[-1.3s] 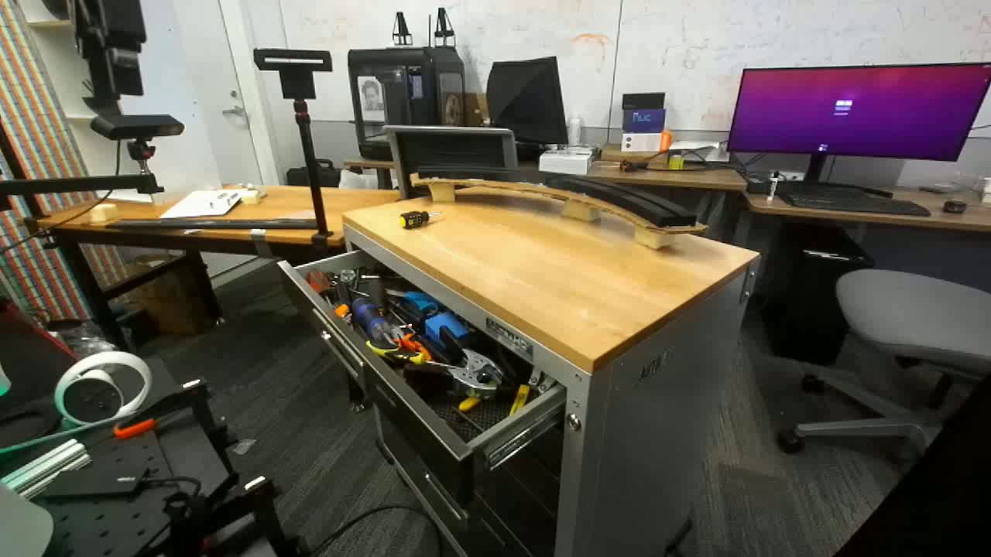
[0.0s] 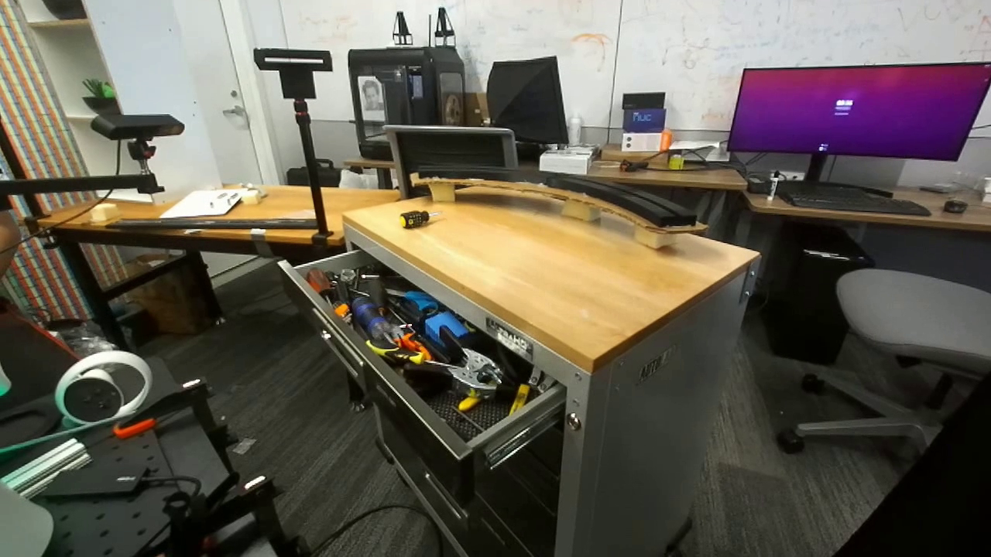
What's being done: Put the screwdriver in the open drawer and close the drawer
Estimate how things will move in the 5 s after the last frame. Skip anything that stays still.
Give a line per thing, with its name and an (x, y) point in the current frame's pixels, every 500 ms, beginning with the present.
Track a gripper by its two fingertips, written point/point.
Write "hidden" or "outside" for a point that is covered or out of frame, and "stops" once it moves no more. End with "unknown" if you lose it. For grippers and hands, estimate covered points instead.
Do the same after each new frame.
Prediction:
stubby black and yellow screwdriver: (413, 220) (413, 220) (413, 220) (413, 220) (413, 220) (413, 220) (405, 220) (376, 220) (348, 250) (354, 296) (362, 299)
gripper: outside outside (306, 92)/(276, 94) (348, 191)/(315, 186) (398, 215)/(369, 211) (412, 221)/(385, 217) (430, 216)/(416, 215) (417, 220)/(407, 220) (356, 217)/(342, 217) (348, 214)/(314, 214) (320, 238)/(281, 239)

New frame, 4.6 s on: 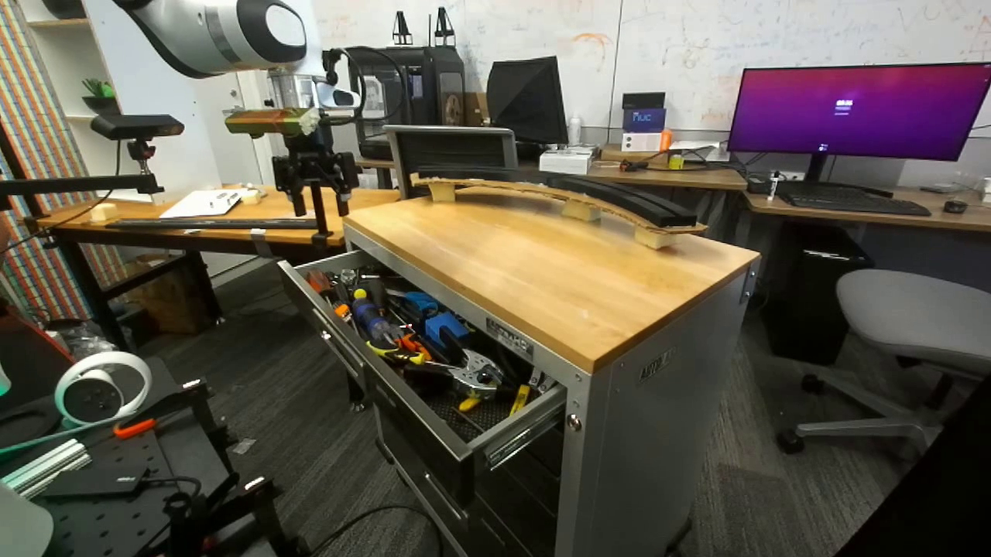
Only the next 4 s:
black metal tool drawer: (420, 353) (420, 353) (420, 353) (420, 353) (420, 353) (420, 353) (433, 346) (449, 339) (465, 331)
gripper: (345, 215)/(307, 216) (319, 249)/(286, 249) (343, 301)/(334, 298) (357, 334)/(356, 333) (342, 340)/(341, 339) (336, 342)/(334, 340) (344, 347)/(343, 346) (373, 337)/(371, 336) (401, 320)/(399, 320)

